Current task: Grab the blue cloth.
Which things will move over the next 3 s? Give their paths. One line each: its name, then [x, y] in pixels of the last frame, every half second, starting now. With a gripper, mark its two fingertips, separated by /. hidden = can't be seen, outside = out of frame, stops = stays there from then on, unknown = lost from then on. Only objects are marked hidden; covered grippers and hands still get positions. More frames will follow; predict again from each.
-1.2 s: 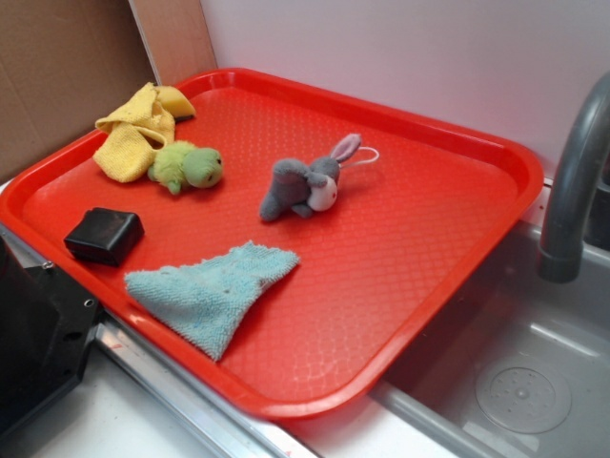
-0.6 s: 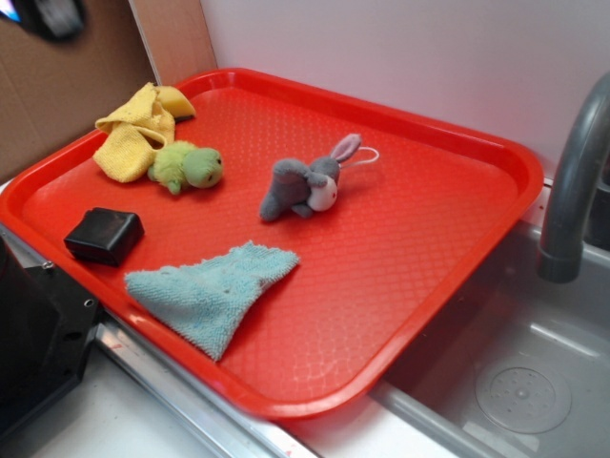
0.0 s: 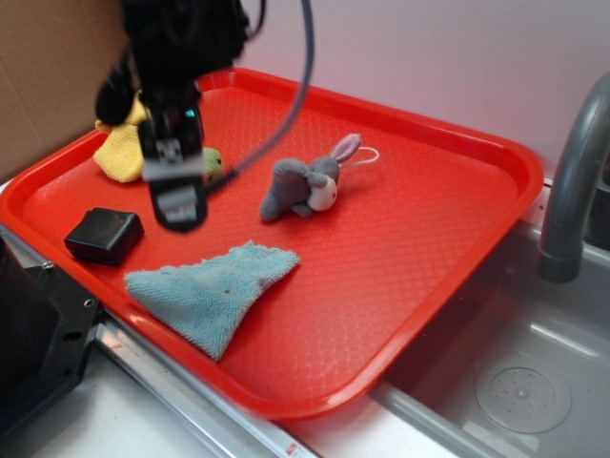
blue cloth: [211, 294] [211, 294] [211, 294] [211, 294] [193, 279] [170, 261] [156, 250]
robot's right gripper: [190, 162]/[191, 217] [189, 194]/[177, 259] [190, 195]/[178, 260] [214, 253]/[205, 316] [240, 308]/[237, 366] [217, 316]/[215, 345] [170, 200]/[171, 217]

